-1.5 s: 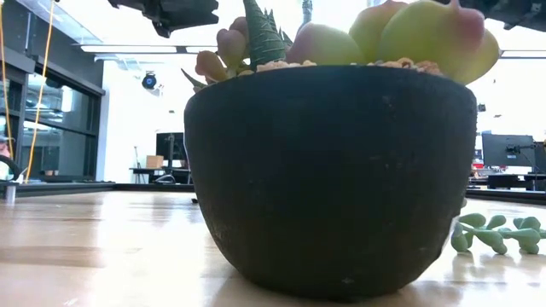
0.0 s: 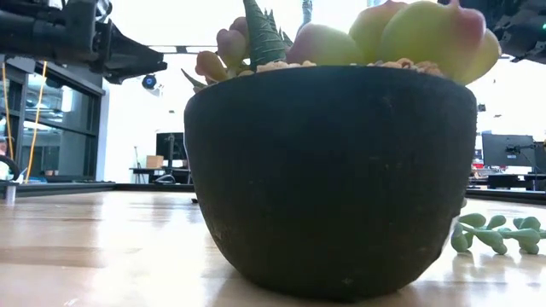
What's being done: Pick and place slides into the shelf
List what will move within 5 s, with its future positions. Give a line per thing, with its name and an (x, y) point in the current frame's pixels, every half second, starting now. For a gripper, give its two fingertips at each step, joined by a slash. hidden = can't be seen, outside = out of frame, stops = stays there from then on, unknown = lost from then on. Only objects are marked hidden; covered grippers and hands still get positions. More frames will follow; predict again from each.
robot's left gripper: (167, 64)/(166, 57) (153, 75)/(152, 68) (150, 82)/(148, 76) (144, 75)/(134, 69) (137, 83)/(122, 78) (137, 84)/(124, 78) (137, 86)/(123, 81) (136, 90)/(123, 86) (137, 90)/(124, 86) (129, 72)/(108, 67) (131, 69)/(110, 64)
robot's right gripper: (425, 7)/(410, 26) (419, 20)/(406, 38) (419, 21)/(406, 39) (432, 13)/(411, 30) (413, 52)/(401, 67) (407, 73)/(399, 86) (408, 101)/(402, 109) stops

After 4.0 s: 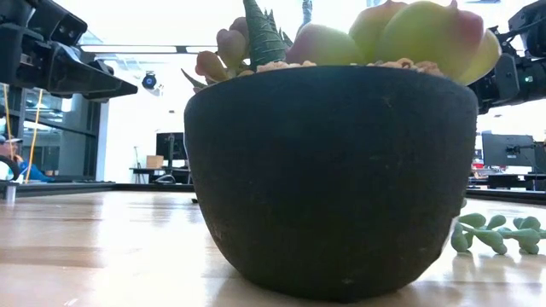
robot's left gripper: (137, 90)/(124, 86) (129, 72)/(108, 67) stops

